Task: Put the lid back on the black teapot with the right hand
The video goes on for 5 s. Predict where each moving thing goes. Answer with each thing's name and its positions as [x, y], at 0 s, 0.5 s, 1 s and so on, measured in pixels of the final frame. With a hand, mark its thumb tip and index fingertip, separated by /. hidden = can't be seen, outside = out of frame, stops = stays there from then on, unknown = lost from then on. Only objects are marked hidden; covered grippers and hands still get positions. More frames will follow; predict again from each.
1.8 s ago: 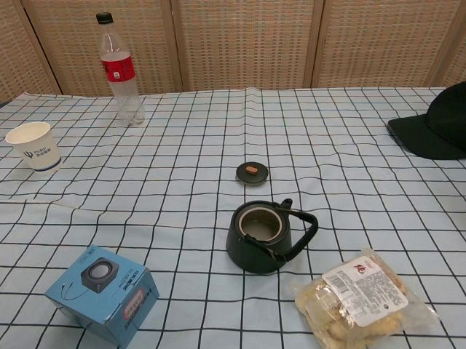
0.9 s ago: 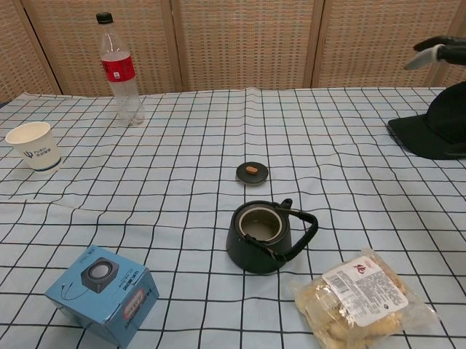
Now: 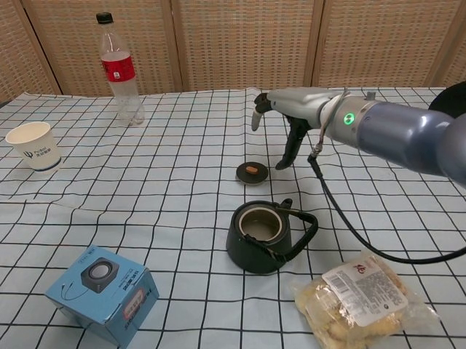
black teapot lid with wooden knob: [252, 173] [252, 173] [252, 173] [253, 174] [253, 173] [248, 165] [261, 146] [274, 158] [269, 184] [254, 202] [253, 210]
right robot hand: [277, 168]/[254, 129] [258, 185]/[237, 148] [257, 192]/[238, 159] [256, 194]/[242, 164] [256, 189]/[244, 163] [251, 181]/[240, 154] [264, 163]/[250, 133] [280, 178]/[258, 144] [276, 205]/[252, 169] [262, 223]/[237, 187] [260, 231]/[236, 195]

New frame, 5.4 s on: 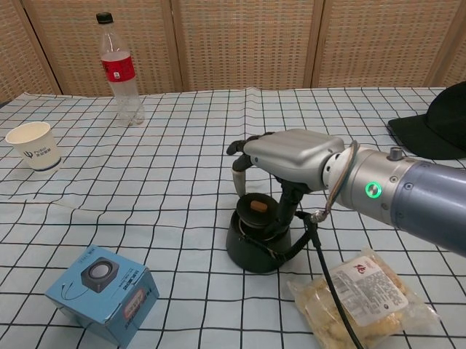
black teapot lid with wooden knob: [258, 210] [264, 209] [265, 210] [263, 215] [262, 218] [262, 218] [262, 218] [261, 220] stops
right robot hand: [266, 231]/[242, 196] [275, 230]/[248, 196] [280, 227]/[240, 181] [289, 212]/[243, 156] [294, 164]/[262, 152] [293, 155]/[277, 177] [291, 169]/[280, 194] [286, 178]/[274, 202] [287, 182]/[272, 195] [342, 159]/[306, 126] [448, 150]/[381, 77]

